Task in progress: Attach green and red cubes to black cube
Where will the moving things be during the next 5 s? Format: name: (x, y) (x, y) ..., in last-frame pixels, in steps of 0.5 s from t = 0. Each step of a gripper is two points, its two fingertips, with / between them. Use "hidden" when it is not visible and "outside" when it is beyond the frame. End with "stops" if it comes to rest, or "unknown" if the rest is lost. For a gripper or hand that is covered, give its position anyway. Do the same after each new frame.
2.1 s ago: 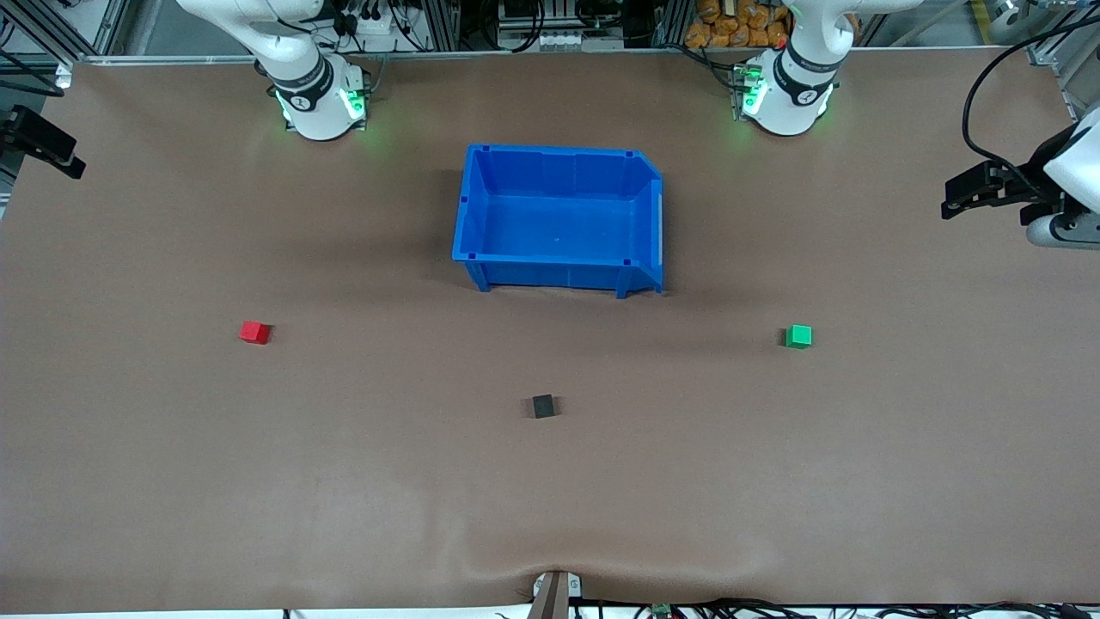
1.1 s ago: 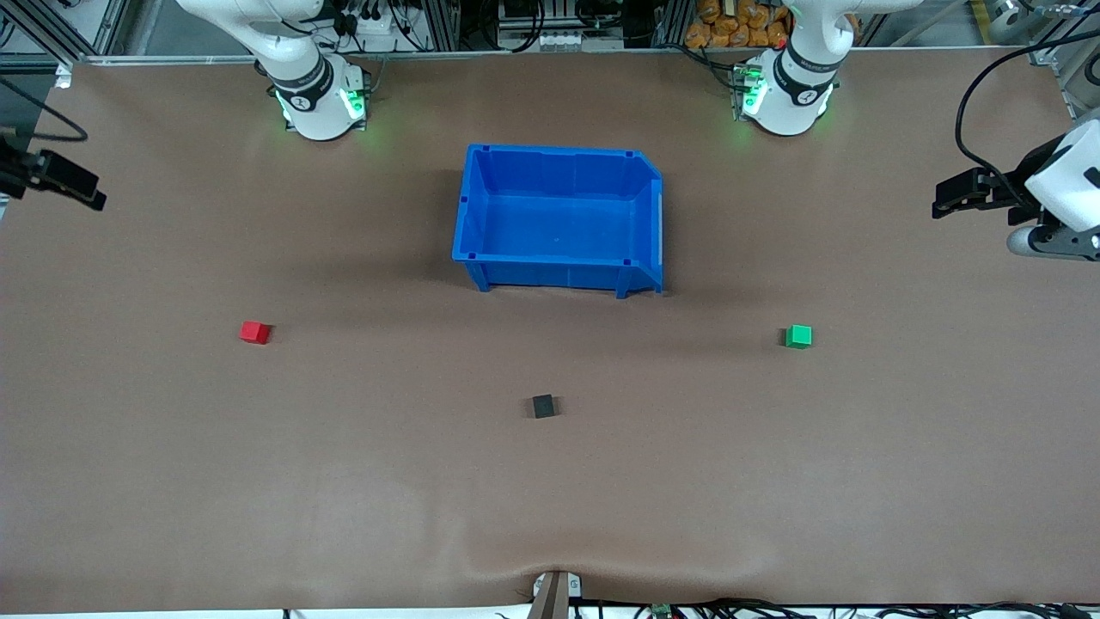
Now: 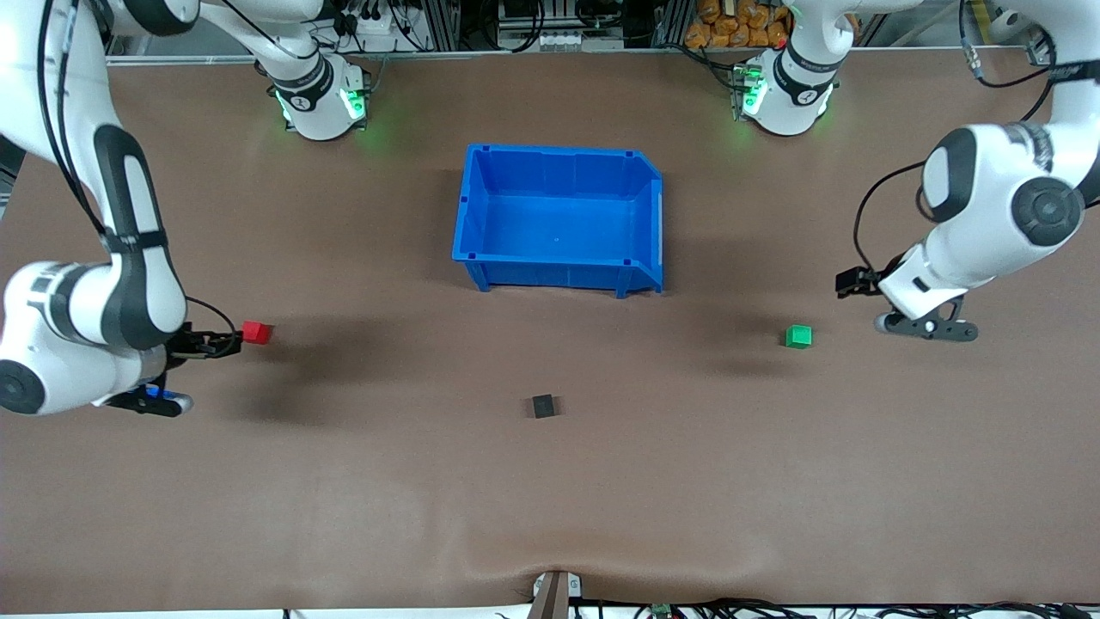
red cube: (254, 332) (254, 332) (255, 332) (294, 332) (394, 383) (473, 409) (511, 411) (524, 408) stops
green cube: (799, 335) (799, 335) (799, 335) hidden hidden hidden (755, 383) (733, 407) (693, 405) (638, 397) (594, 395)
robot's left gripper: (845, 299)/(899, 304) (814, 332)/(861, 338) (777, 337)/(822, 343) (772, 339)/(816, 345) (784, 346)/(803, 348) (772, 371)/(790, 366) (756, 397)/(767, 383) (738, 422)/(741, 403) (700, 417)/(698, 397) (648, 405)/(643, 386) (594, 398)/(589, 379)
robot's right gripper: (188, 327)/(236, 335) (217, 333)/(254, 341) (243, 330)/(261, 334) (291, 324)/(304, 337) (393, 375)/(396, 397) (476, 400)/(474, 420) (513, 403)/(510, 423) (527, 398)/(524, 417) (498, 397)/(494, 444) (374, 353)/(392, 401) (243, 331)/(273, 373)

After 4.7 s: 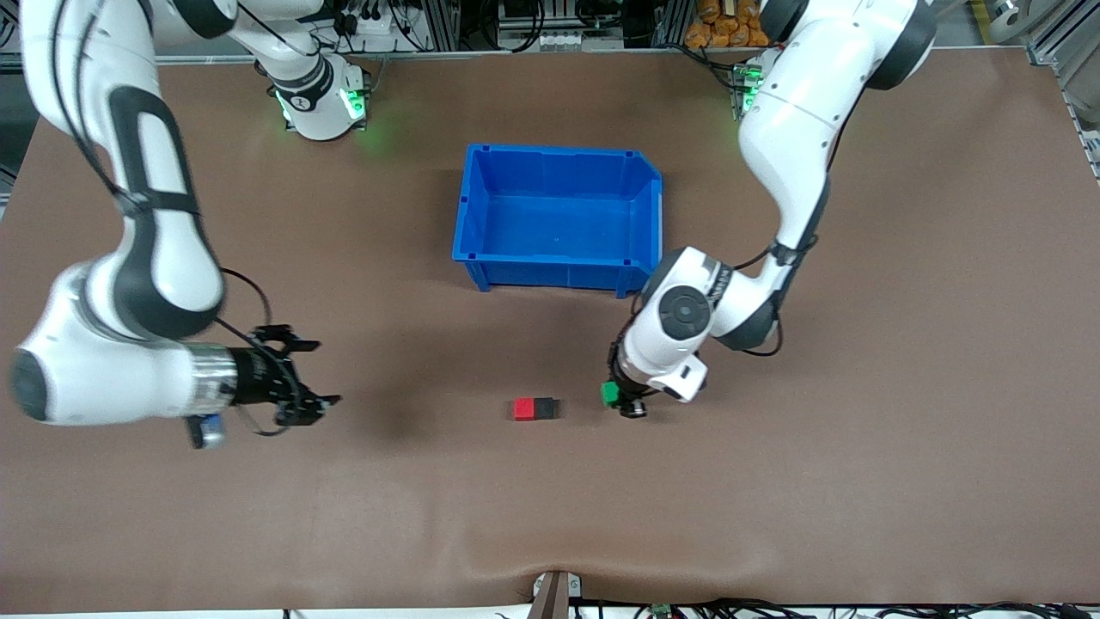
green cube: (612, 394) (579, 395) (571, 404) (567, 409) stops
robot's left gripper: (616, 401)/(611, 382) (585, 402)/(581, 383) (574, 417)/(570, 399) (573, 421)/(569, 403) (568, 421)/(565, 403) (566, 421)/(563, 403) (562, 427)/(558, 388) (587, 448)/(585, 402) (678, 462)/(684, 408) (798, 425)/(814, 373) (859, 357)/(895, 317)
robot's right gripper: (313, 346)/(333, 396) (161, 322)/(208, 351) (58, 238)/(123, 248) (47, 214)/(115, 221) (29, 196)/(101, 203) (8, 166)/(80, 176) (0, 171)/(76, 169) stops

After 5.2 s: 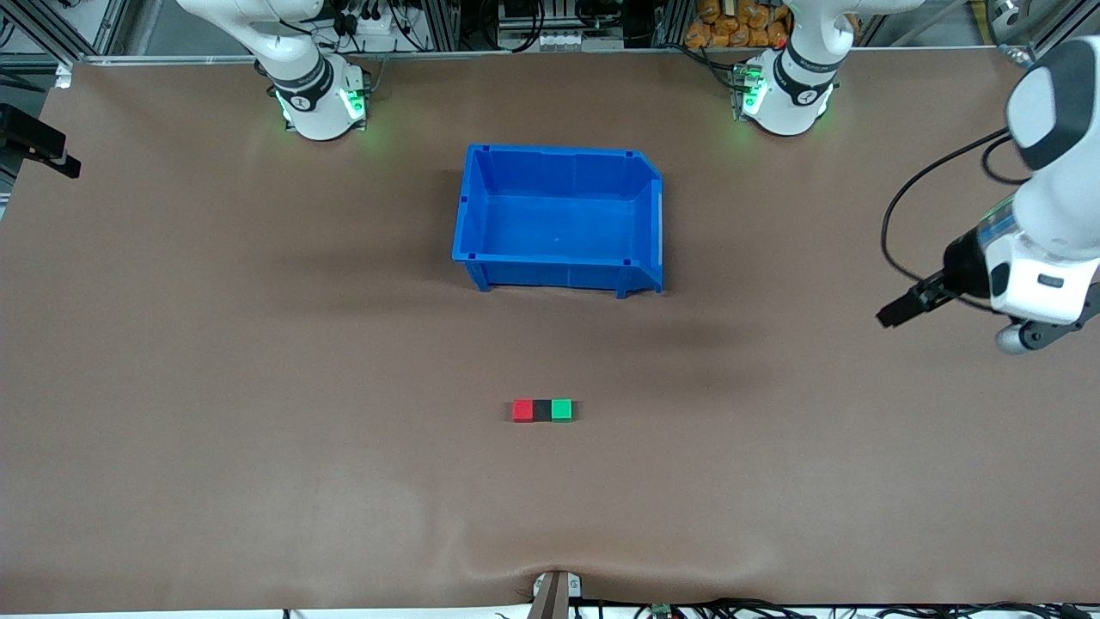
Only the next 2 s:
robot's left gripper: (890, 323)/(939, 293) (898, 253)/(963, 245) (916, 237)/(987, 235) (945, 225)/(1018, 222) (947, 220)/(1022, 226)

